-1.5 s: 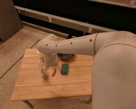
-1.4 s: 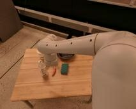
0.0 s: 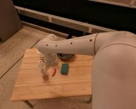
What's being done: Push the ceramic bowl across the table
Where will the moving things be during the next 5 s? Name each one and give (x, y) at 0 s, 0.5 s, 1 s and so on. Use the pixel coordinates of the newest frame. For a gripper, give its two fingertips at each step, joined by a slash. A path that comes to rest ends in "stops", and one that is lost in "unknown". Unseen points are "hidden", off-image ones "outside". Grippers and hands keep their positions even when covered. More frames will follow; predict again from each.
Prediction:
robot's right gripper: (47, 72)/(61, 70) (47, 72)/(61, 70) (49, 67)/(62, 67) (53, 63)/(66, 65) (59, 62)/(71, 63) (66, 57)/(78, 56) (64, 54)/(76, 52) (66, 51)/(77, 50) (65, 48)/(74, 46) (64, 50)/(74, 48) (63, 52)/(71, 50)

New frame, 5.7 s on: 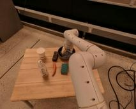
black ceramic bowl: (67, 53) (67, 53) (67, 53) (67, 53) (67, 53) (67, 52) (67, 51) (68, 50) stops
robot's right gripper: (62, 53)/(71, 52) (61, 51)/(70, 48) (59, 55)/(68, 53) (61, 58)/(71, 58) (60, 62)/(70, 62) (60, 65)/(70, 65) (68, 56)/(77, 55) (63, 54)/(72, 51) (63, 49)/(72, 45) (59, 54)/(69, 51) (62, 56)/(72, 58)

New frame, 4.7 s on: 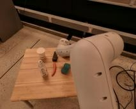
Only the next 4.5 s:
black ceramic bowl: (68, 50) (68, 50) (68, 50) (68, 50) (68, 50) (69, 49) (69, 47) (70, 46) (71, 45) hidden
robot's right gripper: (58, 56)/(68, 56) (66, 56)/(75, 59) (67, 58)/(76, 61) (63, 59)/(73, 57) (65, 57)/(74, 55) (66, 55)/(75, 54) (68, 53)/(77, 52) (67, 52)/(76, 50) (68, 51)/(76, 49) (68, 49)/(76, 48)

